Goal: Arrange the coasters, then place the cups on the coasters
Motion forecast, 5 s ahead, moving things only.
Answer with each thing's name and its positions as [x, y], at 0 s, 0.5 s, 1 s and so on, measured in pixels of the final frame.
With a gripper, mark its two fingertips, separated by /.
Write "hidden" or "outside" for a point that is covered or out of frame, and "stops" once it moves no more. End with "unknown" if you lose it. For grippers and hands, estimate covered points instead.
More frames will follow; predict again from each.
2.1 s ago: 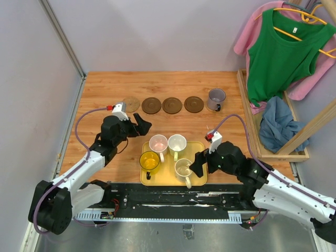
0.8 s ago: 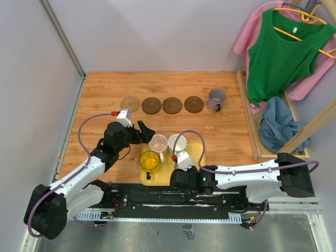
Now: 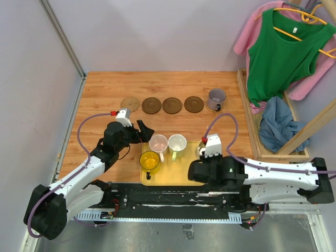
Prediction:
cream mug: [206, 152] [210, 113] [201, 102] [195, 96] [195, 97] [195, 99] [195, 99] [195, 99] [195, 99] hidden hidden
robot's left gripper: [139, 130]/[153, 130] [137, 124]/[152, 123] stops
robot's right gripper: [208, 163]/[211, 162] [211, 124]/[214, 124] [202, 105]/[204, 104] [195, 103]/[197, 102] [196, 105]/[198, 105] [196, 108]/[198, 108] [194, 108]/[199, 107] [192, 109]/[201, 109] [191, 108]/[200, 108] [190, 109]/[198, 108] [189, 111]/[198, 110]

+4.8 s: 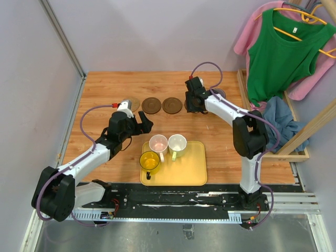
pale green mug with white interior: [177, 146] [177, 146] [177, 146] [177, 146] [177, 146] [177, 146] [177, 146] [177, 146] [176, 145] [177, 138] [177, 130]
robot's left gripper: [137, 124]/[152, 122] [137, 124]/[152, 122] [136, 124]/[151, 123] [135, 129]/[151, 128] [135, 129]/[150, 128] stops
robot's right gripper: [190, 111]/[198, 110] [188, 113]/[201, 112] [176, 132]/[196, 130] [172, 147]/[191, 145] [170, 154]/[190, 151] [180, 160]/[200, 157] [176, 160]/[193, 156] [176, 160]/[187, 157] [179, 159]/[181, 158] [181, 158]/[183, 157] [180, 132]/[183, 131]

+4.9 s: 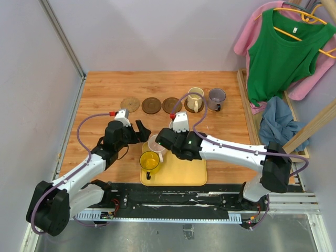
pale green mug with white interior: [177, 130] hidden hidden hidden hidden hidden hidden hidden [171, 98] stops
robot's left gripper: [135, 132]/[150, 131] [131, 129]/[147, 127] [129, 129]/[145, 125] [129, 129]/[145, 126] [129, 130]/[146, 127] [130, 130]/[146, 127] [130, 130]/[146, 127] [131, 130]/[147, 128] [133, 127]/[148, 125] [142, 133]/[154, 133] [151, 141]/[156, 141]
robot's right gripper: [180, 141]/[183, 141] [177, 111]/[179, 111] [173, 105]/[176, 105] [172, 107]/[174, 107] [171, 109]/[174, 108] [172, 109]/[174, 109] [167, 107]/[177, 106] [166, 110]/[181, 109] [170, 108]/[188, 107] [185, 118]/[204, 118] [188, 122]/[207, 122]

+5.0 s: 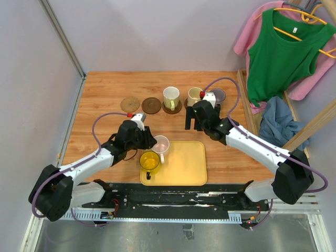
pink mug: [160, 147] [169, 148] [173, 147] [173, 146] [173, 146] [173, 146] [174, 146] [173, 141] [163, 117] [149, 102] [146, 96]
robot's left gripper: [152, 141]/[157, 141] [168, 137]/[171, 138] [172, 128]/[182, 134] [157, 135]/[172, 143] [157, 148]/[170, 157] [161, 150]/[170, 157] [166, 155]/[169, 157] [166, 151]/[168, 152] [162, 127]/[165, 128] [143, 107]/[146, 107] [144, 104]/[146, 104]
robot's right gripper: [188, 122]/[207, 122] [188, 123]/[206, 123] [192, 120]/[212, 121] [197, 121]/[216, 122] [197, 121]/[216, 123] [196, 122]/[216, 124] [196, 123]/[215, 124] [197, 124]/[216, 125] [201, 124]/[221, 126] stops

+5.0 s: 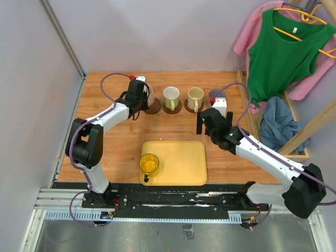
robot's left gripper: [144, 104]/[146, 104] [147, 103]/[149, 103] [147, 107]/[150, 107] [148, 107]/[151, 107] [147, 106]/[153, 106] [148, 107]/[151, 107] [144, 108]/[154, 108] [137, 106]/[152, 106] [136, 128]/[152, 130] [138, 148]/[155, 149] [140, 165]/[157, 167]

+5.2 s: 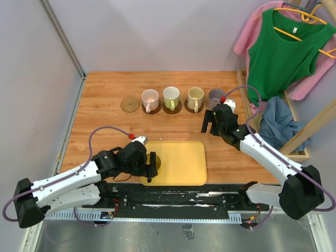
yellow glass mug with black handle: [151, 166] [153, 163] [154, 161] [155, 159] [157, 155] [158, 155] [158, 155] [157, 154] [156, 143] [142, 124] [126, 111]
robot's left gripper: [140, 170]/[157, 172] [143, 171]/[154, 172] [149, 170]/[152, 170] [150, 166]/[153, 167] [151, 159]/[154, 160] [152, 162]/[157, 163] [149, 164]/[157, 166] [153, 164]/[156, 164] [151, 154]/[154, 154] [138, 134]/[141, 134] [124, 121]/[127, 121]

